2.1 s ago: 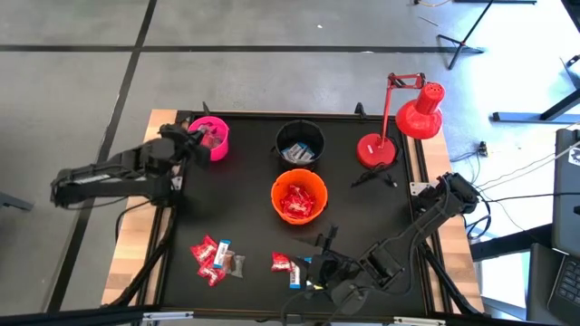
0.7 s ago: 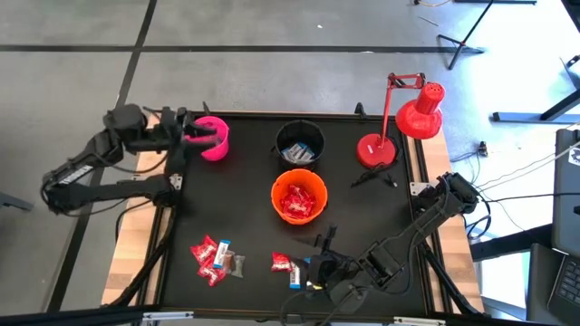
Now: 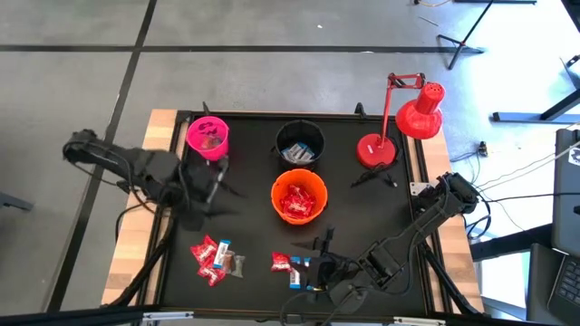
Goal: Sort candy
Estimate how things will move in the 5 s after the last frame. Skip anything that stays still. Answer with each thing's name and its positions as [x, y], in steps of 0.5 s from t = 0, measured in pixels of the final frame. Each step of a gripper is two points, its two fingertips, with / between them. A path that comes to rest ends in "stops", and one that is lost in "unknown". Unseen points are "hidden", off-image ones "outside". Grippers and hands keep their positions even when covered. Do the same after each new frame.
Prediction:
blue and white candy bar: [310, 273] [310, 273] [310, 273] [310, 273] [310, 273] [304, 276] [300, 284] [318, 258] stops
left gripper: [246, 197]/[237, 214] [244, 236]/[234, 252] [244, 261]/[233, 276] [244, 260]/[229, 279] [244, 259]/[227, 279] [247, 259]/[230, 279] [252, 261]/[232, 279] stops
right gripper: [291, 244]/[289, 263] [297, 257]/[298, 276] [313, 275]/[314, 292] [318, 278]/[318, 295] [314, 278]/[314, 294] [311, 284]/[310, 289] [308, 278]/[308, 282] [319, 255]/[319, 260] [325, 256]/[324, 261] stops

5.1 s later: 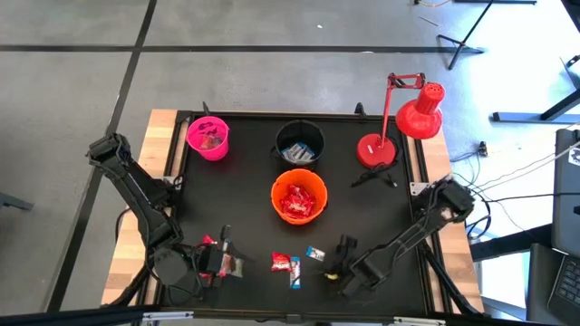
blue and white candy bar: [319, 255] [318, 255] [318, 252] [317, 254] [307, 263] [293, 255] [285, 207] [288, 152] [293, 146] [291, 153] [290, 153]
right gripper: [325, 256]/[324, 261] [326, 257]/[324, 262] [326, 258]/[324, 262] [326, 260]/[323, 263] [316, 267]/[314, 270] [303, 260]/[301, 263] [295, 213]/[292, 217] [294, 158]/[290, 160] [295, 142]/[290, 152] [290, 158]/[287, 175] [290, 227]/[289, 244]

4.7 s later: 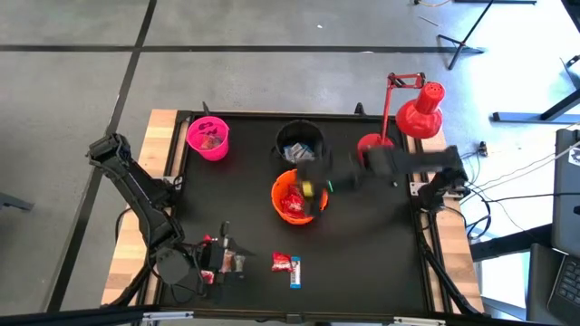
red candy packet: [281, 262] [281, 262] [281, 262] [281, 260] [284, 264] [292, 244] [298, 216] [296, 201] stops
left gripper: [258, 255]/[238, 274] [260, 252]/[243, 271] [260, 253]/[243, 271] [260, 254]/[243, 272] [260, 254]/[243, 272] [260, 254]/[243, 272] [260, 254]/[243, 272] [259, 255]/[242, 274] [258, 249]/[243, 269] [255, 227]/[251, 244] [248, 225]/[248, 239]
right gripper: [289, 169]/[287, 187] [290, 266]/[291, 282] [278, 262]/[280, 275] [280, 261]/[280, 267] [283, 264]/[283, 269] [291, 246]/[290, 250] [298, 222]/[295, 225] [294, 204]/[286, 213] [291, 194]/[284, 209] [292, 191]/[288, 209] [295, 204]/[292, 222]

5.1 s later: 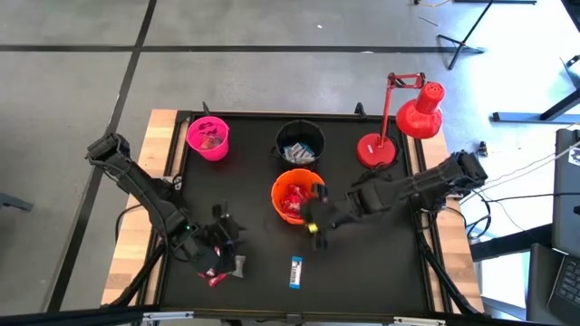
grey translucent candy packet: [237, 265] [237, 265] [237, 265] [237, 265] [237, 265] hidden hidden hidden [208, 146] hidden hidden
left gripper: [246, 228]/[246, 242] [232, 247]/[234, 259] [237, 256]/[231, 269] [240, 260]/[235, 271] [242, 262]/[238, 272] [242, 264]/[239, 269] [235, 236]/[234, 239] [223, 188]/[224, 192] [209, 144]/[212, 147] [218, 137]/[217, 141] [220, 140]/[217, 144]
right gripper: [295, 208]/[293, 226] [299, 225]/[297, 243] [296, 223]/[294, 241] [296, 223]/[293, 241] [295, 223]/[293, 241] [295, 223]/[292, 241] [294, 219]/[291, 237] [293, 213]/[290, 231] [292, 209]/[289, 228] [292, 211]/[289, 229] [290, 202]/[286, 219]

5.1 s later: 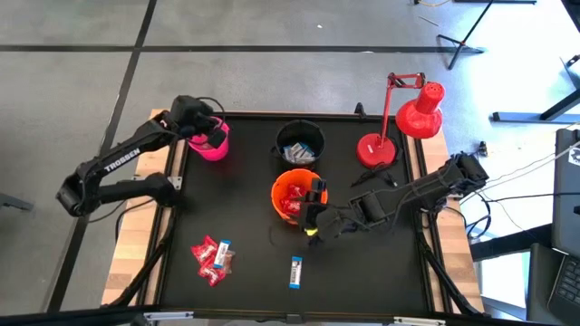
reddish translucent candy packet: [227, 262] [227, 262] [227, 262] [227, 262] [227, 262] [227, 262] [227, 262] [227, 262] [236, 249] [235, 224] [230, 196]
left gripper: [220, 141]/[217, 145] [224, 143]/[211, 154] [224, 144]/[211, 155] [226, 149]/[213, 160] [234, 168]/[227, 178] [229, 193]/[223, 205] [227, 234]/[220, 244] [231, 252]/[225, 261] [238, 245]/[234, 250] [234, 221]/[231, 225] [228, 194]/[226, 198]
right gripper: [289, 199]/[285, 216] [289, 200]/[285, 217] [288, 192]/[283, 209] [286, 185]/[281, 203] [286, 184]/[280, 201] [284, 186]/[279, 202] stops

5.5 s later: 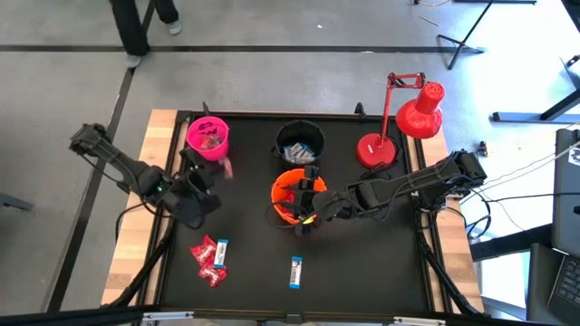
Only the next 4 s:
reddish translucent candy packet: [226, 168] [221, 150] [217, 137] hidden hidden hidden [212, 141] stops
left gripper: [222, 167]/[221, 171] [219, 150]/[218, 155] [219, 138]/[215, 144] [229, 147]/[216, 159] [236, 164]/[227, 178] [232, 202]/[221, 215] [227, 241]/[216, 252] [211, 247]/[201, 258] [209, 249]/[199, 258]

